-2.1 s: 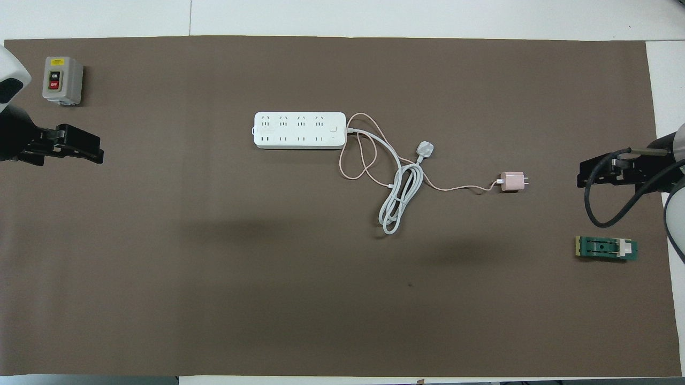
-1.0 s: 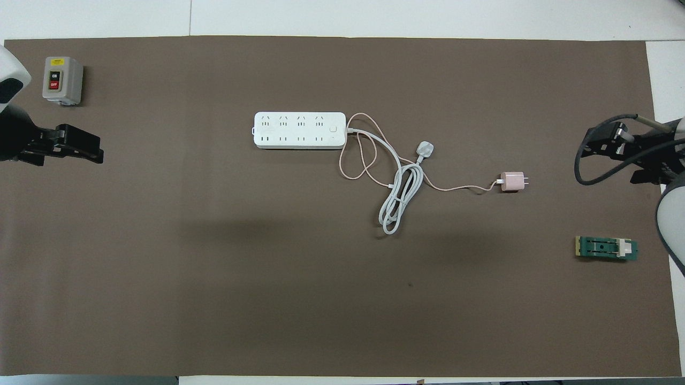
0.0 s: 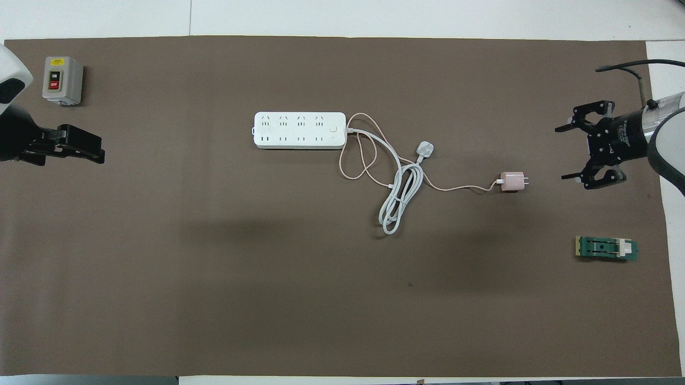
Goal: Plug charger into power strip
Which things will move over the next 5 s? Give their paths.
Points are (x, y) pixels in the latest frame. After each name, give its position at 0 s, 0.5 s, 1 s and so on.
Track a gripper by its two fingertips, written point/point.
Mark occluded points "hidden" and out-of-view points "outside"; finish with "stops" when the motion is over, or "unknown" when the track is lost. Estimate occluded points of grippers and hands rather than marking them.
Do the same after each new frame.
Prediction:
pink charger: (513, 181) (513, 181) (513, 181) (513, 181) (513, 181) (513, 181) (514, 179) (514, 160) (456, 143) (396, 146) (364, 146)
robot's left gripper: (98, 157)/(42, 159) (104, 154)/(51, 159) (122, 148)/(84, 160) (145, 143)/(123, 157) (170, 135)/(163, 157) (182, 125)/(188, 154) (209, 118)/(221, 143) (254, 133)/(260, 152) (286, 128)/(288, 149) (310, 131)/(311, 151) (321, 135)/(322, 151)
robot's right gripper: (564, 175)/(558, 132) (535, 185)/(528, 147) (520, 198)/(513, 163) (519, 201)/(512, 166) (523, 201)/(515, 166) (516, 199)/(510, 166) (511, 191)/(508, 174) (513, 167)/(511, 148) (453, 151)/(449, 130) (390, 158)/(386, 136) (366, 154)/(362, 132)

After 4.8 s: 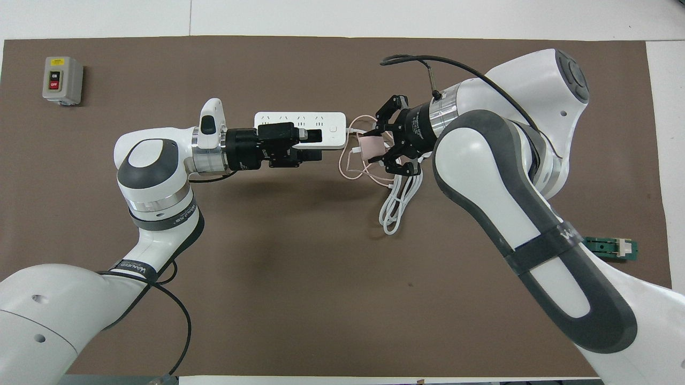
pink charger: (371, 148) (351, 142) (342, 142) (342, 142) (342, 142) (338, 143) (300, 155) (266, 154) (247, 131) (252, 122) (256, 126)
robot's left gripper: (320, 134)/(320, 152) (334, 140)/(334, 154) (337, 141)/(337, 153) (341, 145)/(341, 148) (341, 146)/(341, 147) (336, 147)/(336, 148) (298, 161)/(297, 161) (251, 161)/(251, 160) (237, 132)/(236, 131) (245, 123)/(245, 122) (251, 126)/(250, 125)
robot's right gripper: (371, 158)/(367, 136) (351, 154)/(348, 131) (341, 156)/(339, 134) (341, 156)/(340, 134) (341, 156)/(340, 133) (354, 159)/(352, 114) (437, 145)/(432, 98) (535, 150)/(507, 113) (602, 153)/(554, 145) (620, 163)/(569, 163) (625, 163)/(574, 164)

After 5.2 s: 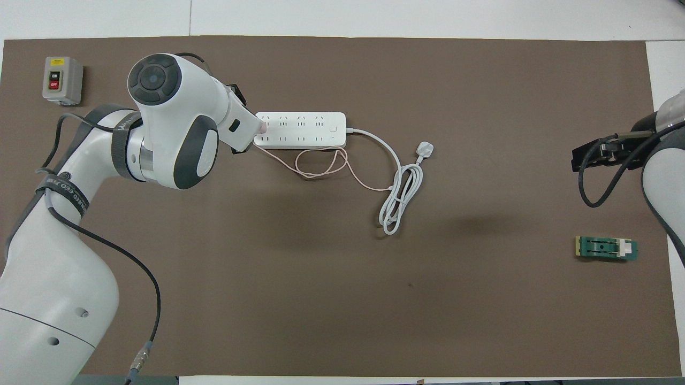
robot's right gripper: (628, 163)/(576, 165) (628, 166)/(576, 171) (627, 170)/(575, 175) (649, 168)/(593, 173) stops

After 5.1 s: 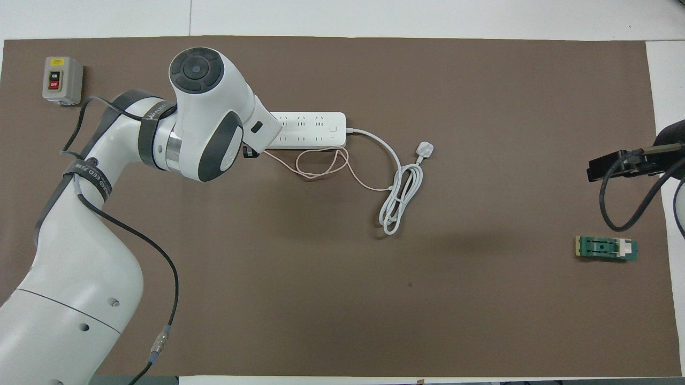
robot's left gripper: (259, 135)/(259, 134) (260, 135)/(260, 134) (261, 135)/(261, 134) (261, 135)/(261, 134) (261, 135)/(260, 135) (261, 135)/(261, 134) (261, 137)/(261, 137) (262, 146)/(262, 127) (262, 140)/(258, 100) (214, 158)/(192, 117) (134, 172)/(81, 162)

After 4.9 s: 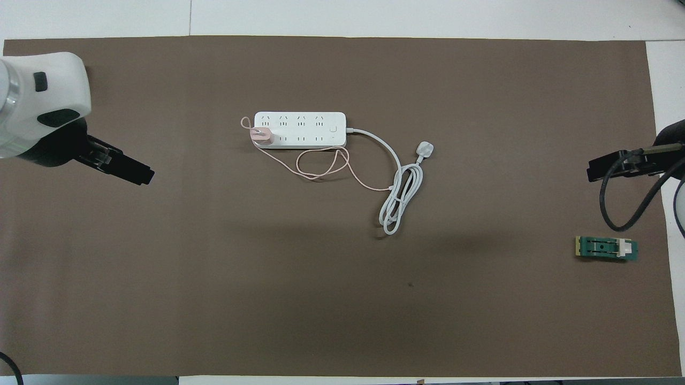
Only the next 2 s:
robot's left gripper: (146, 176)/(98, 155) (103, 172)/(46, 175) (93, 185)/(32, 191) (83, 185)/(25, 195) (81, 190)/(22, 196)

